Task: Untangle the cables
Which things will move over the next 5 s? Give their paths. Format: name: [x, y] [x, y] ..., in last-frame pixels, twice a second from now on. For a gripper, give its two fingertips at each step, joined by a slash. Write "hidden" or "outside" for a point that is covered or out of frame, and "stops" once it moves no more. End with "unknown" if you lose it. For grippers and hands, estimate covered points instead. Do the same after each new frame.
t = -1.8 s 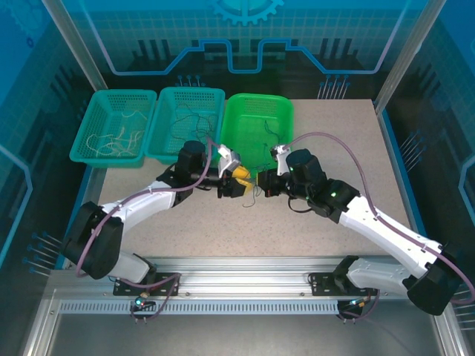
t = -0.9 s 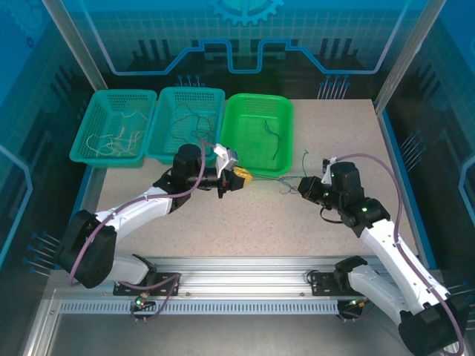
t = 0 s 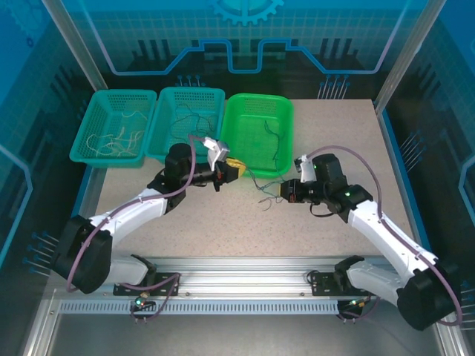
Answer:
thin black cable: [263, 186] [275, 179] [268, 179] [270, 179] [269, 177] [269, 177] [278, 165] [266, 149] [278, 174] [281, 169] [271, 176]
thin green cable: [271, 179] [292, 171] [280, 177] [286, 171] [275, 167] [274, 165] [307, 171] [321, 168] [314, 152] [307, 142] [305, 141]
robot's left gripper: [244, 166]/[244, 166] [238, 164]/[238, 164] [245, 155]/[245, 156] [241, 152]/[245, 162] [247, 162]/[251, 178] [251, 171]/[251, 171] [233, 145]/[234, 145] [202, 118]/[203, 118] [215, 124]/[226, 140] [266, 146]/[271, 175] [284, 149]/[285, 159]
robot's right gripper: [280, 190]/[280, 190] [301, 180]/[302, 181] [290, 187]/[290, 187] [297, 180]/[298, 180] [286, 173]/[287, 173] [282, 172]/[283, 172] [313, 179]/[314, 180] [324, 178]/[325, 179] [318, 161]/[319, 161] [312, 151]/[313, 151] [303, 155]/[304, 155]

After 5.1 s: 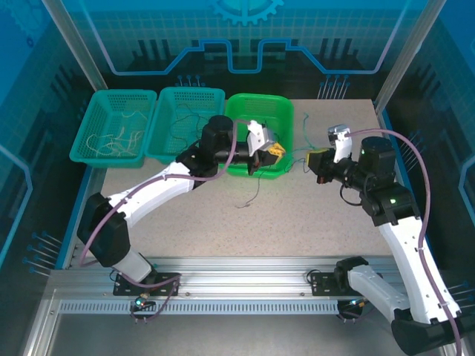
thin black cable: [269, 178] [270, 181] [272, 183] [274, 185] [281, 185] [288, 185] [288, 185] [288, 188] [288, 189] [291, 181] [295, 171]
thin green cable: [305, 142] [308, 151] [311, 160] [313, 167] [311, 162] [308, 157] [308, 156] [306, 158] [304, 163] [307, 172] [310, 180]
robot's left gripper: [284, 153]/[284, 153] [279, 166]/[279, 167] [284, 165]/[284, 165] [270, 152]/[270, 152] [272, 132]/[277, 143] [304, 156]/[309, 172] [300, 158]/[302, 161] [300, 162]/[300, 163] [298, 166]/[298, 166] [281, 153]/[281, 153] [274, 143]/[274, 143]
robot's right gripper: [308, 154]/[309, 153] [299, 183]/[303, 184] [320, 180]/[322, 181] [330, 185]/[332, 187] [323, 182]/[323, 182] [315, 168]/[315, 168] [316, 167]/[316, 168] [317, 170]/[318, 170] [313, 176]/[313, 176] [316, 194]/[316, 194] [317, 193]/[317, 194]

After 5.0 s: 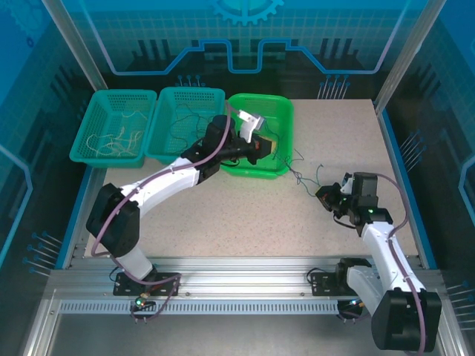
thin black cable: [295, 171] [301, 170] [299, 162] [291, 163] [283, 164] [278, 167] [280, 175] [281, 182] [281, 179] [280, 177] [278, 172]
thin green cable: [310, 180] [331, 179] [315, 153] [300, 155] [285, 157] [276, 165] [278, 182] [279, 198] [276, 196] [273, 193] [271, 184]
robot's left gripper: [274, 143]/[274, 143] [228, 111]/[229, 111] [269, 131]/[277, 147] [284, 150]/[295, 176] [290, 159]/[290, 159] [287, 151]/[287, 151] [293, 155]/[293, 155] stops
robot's right gripper: [317, 193]/[317, 194] [334, 189]/[334, 190] [323, 166]/[323, 166] [320, 162]/[320, 162] [321, 163]/[321, 163] [318, 196]/[331, 202] [296, 170]/[310, 173] [279, 172]/[288, 172] [296, 179]/[313, 173] [282, 185]/[290, 171] [276, 173]/[279, 167]

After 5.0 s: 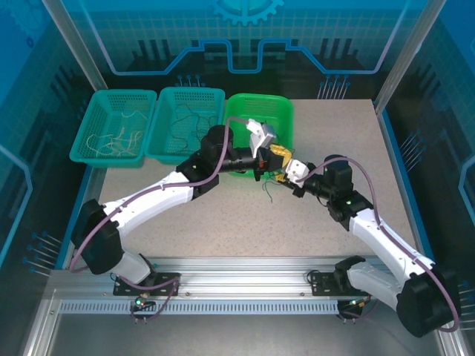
thin black cable: [278, 172] [265, 156] [240, 139] [230, 134] [239, 151] [250, 187] [247, 187] [236, 172] [222, 155] [217, 149] [233, 169]
thin green cable: [271, 184] [284, 166] [299, 149] [283, 152] [273, 163] [270, 169] [265, 169] [243, 150] [223, 128] [231, 123] [251, 155]
robot's left gripper: [290, 155]/[290, 156] [246, 128]/[247, 129] [205, 126]/[205, 126] [182, 123]/[182, 123] [213, 110]/[224, 120] [259, 134]/[266, 154] [268, 157]/[268, 157] [263, 154]/[263, 154] [194, 100]/[194, 100] [213, 109]/[213, 110] [246, 141]/[246, 141]
robot's right gripper: [276, 173]/[279, 167] [292, 162]/[293, 162] [306, 145]/[307, 145] [296, 145]/[297, 145] [284, 158]/[285, 157] [274, 162]/[275, 162] [276, 161]/[277, 160] [270, 162]/[270, 162] [277, 189]/[277, 188] [270, 166]/[278, 162] [263, 154]/[272, 152]

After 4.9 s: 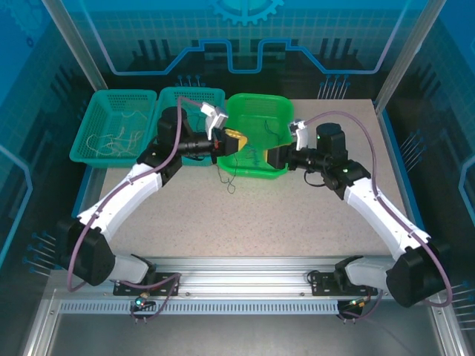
thin black cable: [233, 168] [235, 171] [235, 170] [235, 170] [236, 171] [230, 165] [179, 143] [167, 65] [174, 89] [182, 112] [188, 130]
thin green cable: [251, 154] [252, 159] [251, 160] [250, 160] [255, 161] [266, 147] [315, 152] [263, 120] [261, 132] [258, 143] [257, 152]
robot's left gripper: [246, 139]/[246, 140] [252, 145]/[252, 145] [253, 144]/[253, 145] [253, 143]/[253, 143] [252, 142]/[253, 142] [222, 132]/[222, 132] [168, 105]/[169, 105] [145, 20]/[146, 20] [165, 18]/[166, 18] [169, 90]/[185, 88] [154, 137]/[179, 133]
robot's right gripper: [265, 153]/[274, 150] [256, 164]/[263, 164] [253, 153]/[257, 157] [248, 152]/[250, 158] [250, 156]/[250, 156] [292, 147]/[293, 147] [354, 156]/[355, 157] [294, 113]/[295, 114] [283, 128]/[296, 129] [311, 131]/[332, 138] [330, 161]/[351, 165]

